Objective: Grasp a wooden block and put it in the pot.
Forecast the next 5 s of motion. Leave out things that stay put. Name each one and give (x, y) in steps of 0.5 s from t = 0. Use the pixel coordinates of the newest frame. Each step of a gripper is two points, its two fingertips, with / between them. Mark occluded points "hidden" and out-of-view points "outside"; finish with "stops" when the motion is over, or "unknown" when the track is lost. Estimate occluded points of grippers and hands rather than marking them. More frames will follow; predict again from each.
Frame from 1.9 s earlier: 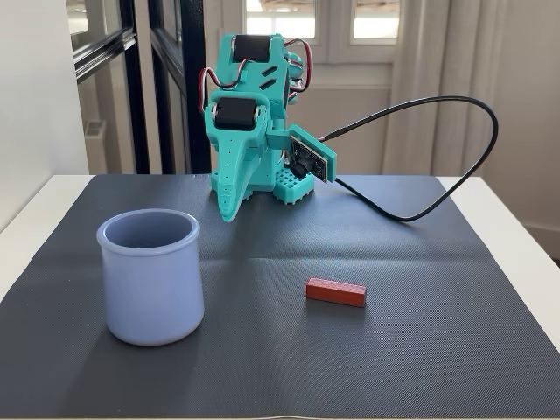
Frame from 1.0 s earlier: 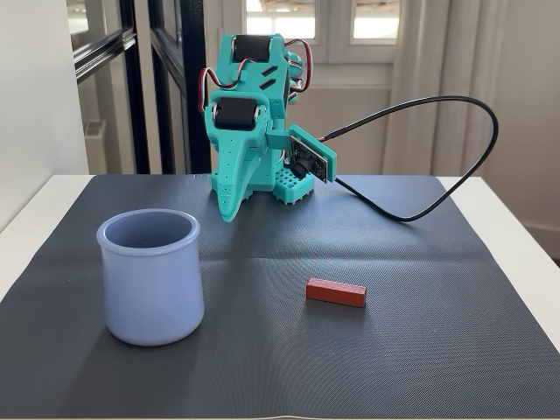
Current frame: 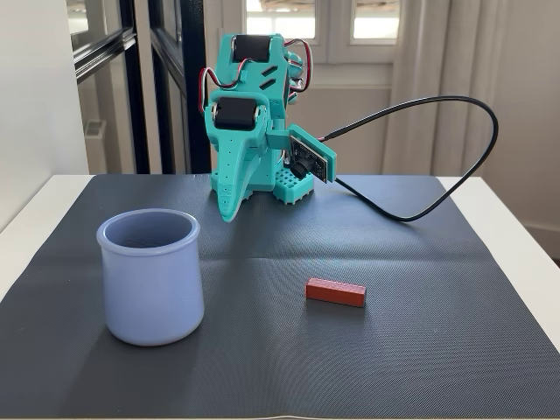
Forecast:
gripper: (225, 218)/(224, 216) (225, 218)/(224, 216) (225, 218)/(224, 216) (225, 218)/(224, 216) (233, 194)/(232, 192) (289, 197)/(288, 197) (356, 221)/(354, 223) (376, 249)/(371, 255) (338, 271)/(328, 278) (330, 289)/(320, 296) (330, 288)/(325, 291)

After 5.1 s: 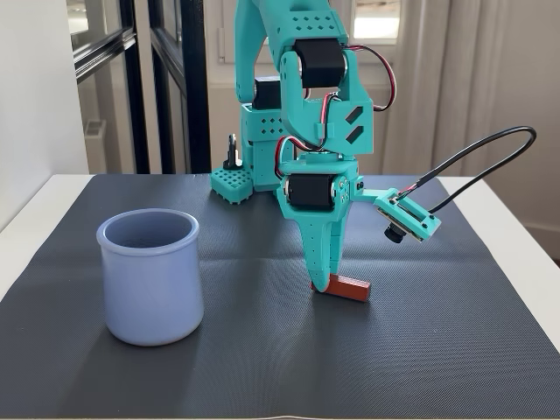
red wooden block: (341, 286) (333, 241) (266, 220) (199, 199) (160, 192) (146, 192) hidden hidden hidden hidden hidden
gripper: (331, 288)/(326, 291) (321, 244)/(316, 245) (237, 201)/(229, 199) (159, 184)/(150, 181) (158, 196)/(149, 193) (139, 195)/(126, 190) (145, 194)/(140, 192) (184, 163)/(183, 162) (220, 191)/(219, 190) (225, 217)/(224, 216) (228, 218)/(227, 217)

